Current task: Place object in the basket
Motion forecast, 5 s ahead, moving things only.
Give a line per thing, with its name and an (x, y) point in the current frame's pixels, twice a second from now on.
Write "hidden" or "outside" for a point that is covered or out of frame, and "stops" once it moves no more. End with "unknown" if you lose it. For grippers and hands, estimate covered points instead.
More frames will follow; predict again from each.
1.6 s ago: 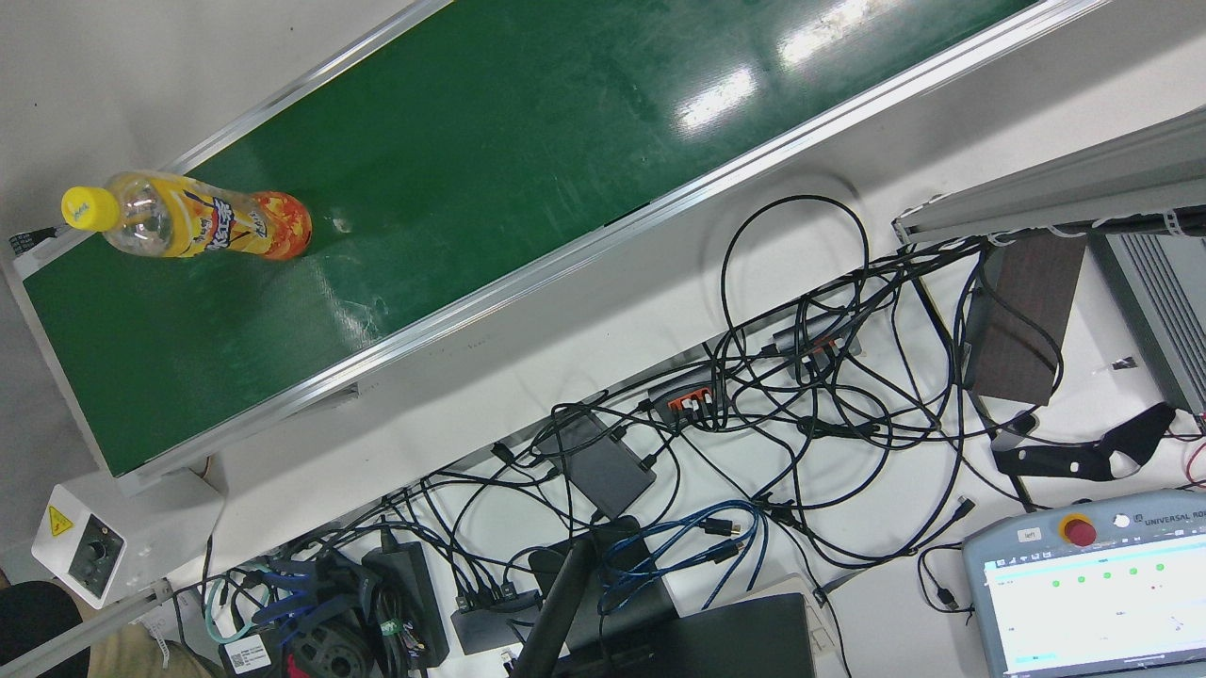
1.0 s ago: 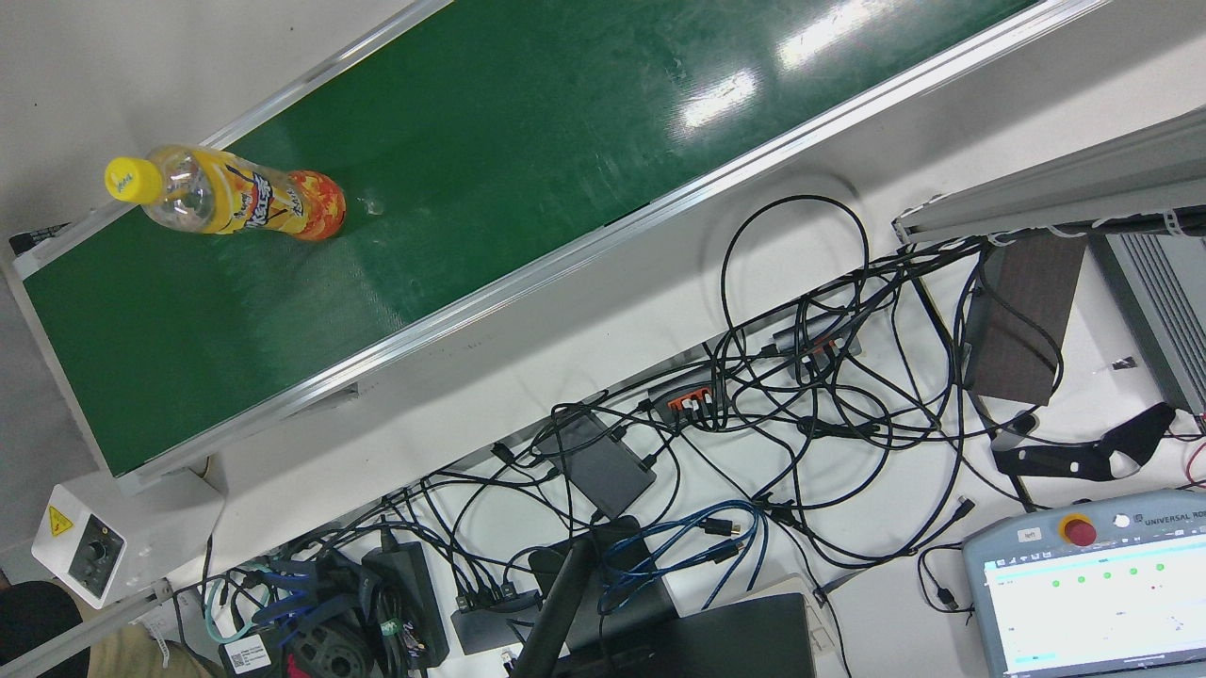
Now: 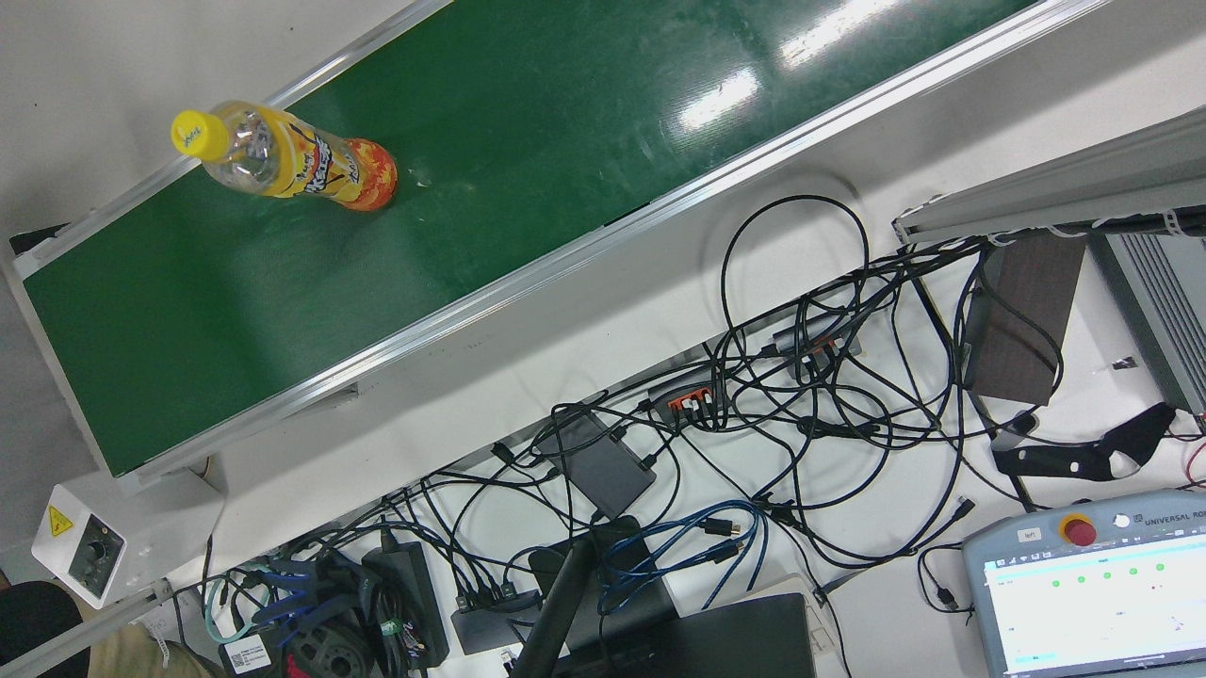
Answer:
iced tea bottle with yellow cap: (286, 154) (319, 135) (352, 115) (385, 95) (423, 72) (460, 51) (497, 30) (532, 11) (575, 6) (621, 7) (660, 8)

